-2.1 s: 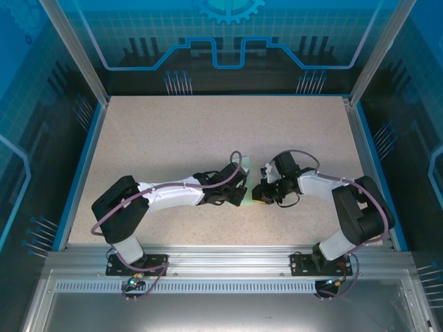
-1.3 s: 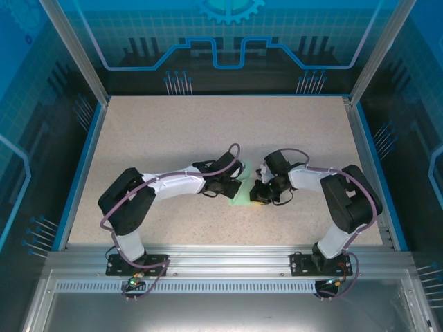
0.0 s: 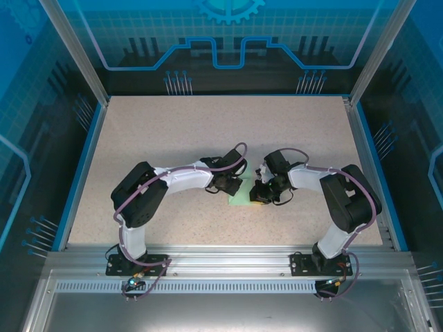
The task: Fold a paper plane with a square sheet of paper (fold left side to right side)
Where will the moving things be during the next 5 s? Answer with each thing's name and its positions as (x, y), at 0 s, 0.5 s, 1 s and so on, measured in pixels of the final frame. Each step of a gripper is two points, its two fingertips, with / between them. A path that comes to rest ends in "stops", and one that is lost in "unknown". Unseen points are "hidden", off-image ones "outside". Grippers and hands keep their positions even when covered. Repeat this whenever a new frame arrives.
robot's left gripper: (231, 186)/(232, 186) (231, 187)/(232, 187) (230, 187)/(231, 188) (230, 187)/(231, 188) (230, 187)/(231, 188) (230, 187)/(231, 188) (230, 187)/(231, 188) (230, 187)/(231, 188) (230, 187)/(231, 188) (230, 187)/(231, 188) (223, 180)/(231, 184)
robot's right gripper: (251, 201)/(252, 202) (250, 201)/(252, 202) (250, 201)/(252, 201) (250, 201)/(252, 201) (250, 201)/(252, 201) (251, 196)/(253, 197) (243, 178)/(244, 178) (241, 181)/(242, 181) stops

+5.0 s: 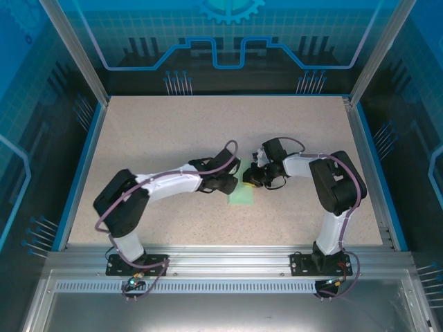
robot's left gripper: (223, 180)/(231, 184) (232, 192)/(240, 196) (236, 199)/(244, 202) (234, 201)/(242, 204) (231, 203)/(237, 205) (225, 207)/(230, 208) (234, 195)/(240, 197) (231, 201)/(237, 203) (232, 202)/(234, 202) stops
robot's right gripper: (243, 182)/(244, 183) (243, 182)/(244, 183) (243, 182)/(244, 183) (243, 182)/(244, 183) (243, 182)/(244, 183) (243, 182)/(244, 183) (243, 182)/(244, 183) (243, 182)/(245, 183) (244, 183)/(246, 184) (236, 194)/(237, 194) (235, 195)/(237, 195)

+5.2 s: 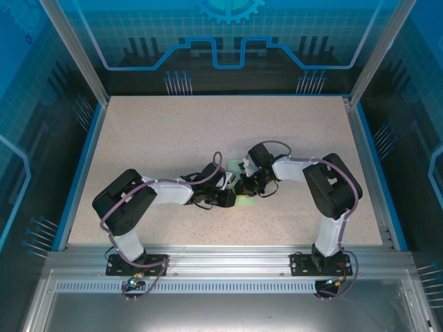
robot's left gripper: (231, 202)/(234, 202) (231, 202)/(234, 202) (231, 202)/(234, 202) (232, 201)/(234, 202) (232, 201)/(234, 202) (231, 201)/(234, 202) (231, 201)/(234, 202) (231, 201)/(233, 202) (223, 192)/(234, 195) (222, 187)/(234, 189) (226, 184)/(229, 185)
robot's right gripper: (236, 195)/(237, 195) (241, 188)/(243, 189) (249, 179)/(251, 180) (254, 172)/(256, 172) (239, 191)/(241, 191) (234, 195)/(236, 195) (236, 193)/(238, 193) (252, 181)/(253, 181) (259, 170)/(266, 172) (255, 180)/(263, 184) (246, 185)/(255, 188)

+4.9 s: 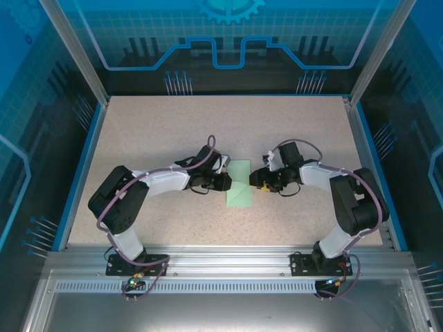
light green paper sheet: (239, 183) (240, 172) (242, 161) (244, 141) (241, 134) (234, 140) (228, 145) (220, 154) (220, 167) (227, 179) (228, 180)
robot's left gripper: (227, 185)/(229, 185) (225, 184)/(228, 185) (204, 176)/(223, 177) (207, 162)/(218, 161) (225, 161)/(231, 162) (228, 161)/(230, 161) (225, 166)/(225, 166) (217, 171)/(218, 172) (212, 187)/(212, 187) (228, 182)/(244, 192) (193, 174)/(215, 172)
robot's right gripper: (248, 184)/(257, 187) (238, 183)/(246, 186) (240, 175)/(241, 175) (250, 137)/(251, 137) (240, 138)/(240, 138) (239, 139)/(239, 139) (247, 144)/(251, 144) (295, 163)/(306, 167) (300, 172)/(312, 176) (296, 174)/(308, 179) (257, 171)/(266, 174)

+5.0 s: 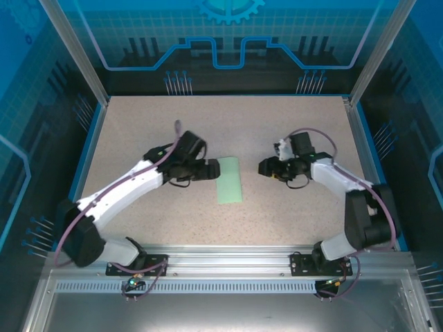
robot's left gripper: (193, 174)/(216, 172) (194, 180)/(212, 172) (199, 185)/(215, 177) (209, 182)/(222, 176) (217, 186)/(228, 181) (220, 188)/(225, 185) (221, 186)/(222, 186) (222, 185)/(222, 185) (222, 186)/(222, 186) stops
robot's right gripper: (258, 171)/(267, 174) (230, 157)/(238, 159) (229, 162)/(237, 164) (230, 162)/(237, 165) (230, 162)/(237, 165) (230, 162)/(237, 165) (229, 162)/(238, 165) (240, 170)/(252, 166) (229, 213)/(238, 199) (219, 207)/(226, 194) (221, 199)/(221, 198)

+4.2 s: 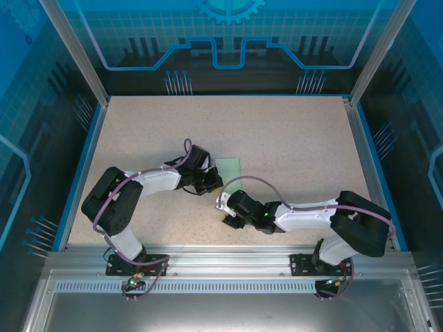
robot's left gripper: (222, 186)/(222, 186) (221, 187)/(222, 187) (216, 188)/(222, 185) (207, 177)/(215, 172) (233, 168)/(237, 166) (233, 173)/(237, 172) (233, 174)/(236, 172) (233, 174)/(237, 172) (240, 171)/(245, 169) (239, 174)/(243, 173) (238, 175)/(243, 173)
robot's right gripper: (226, 215)/(233, 201) (219, 203)/(223, 194) (222, 199)/(222, 199) (223, 199)/(223, 199) (224, 200)/(224, 200) (224, 198)/(224, 198) (231, 191)/(231, 191) (231, 189)/(231, 189) stops

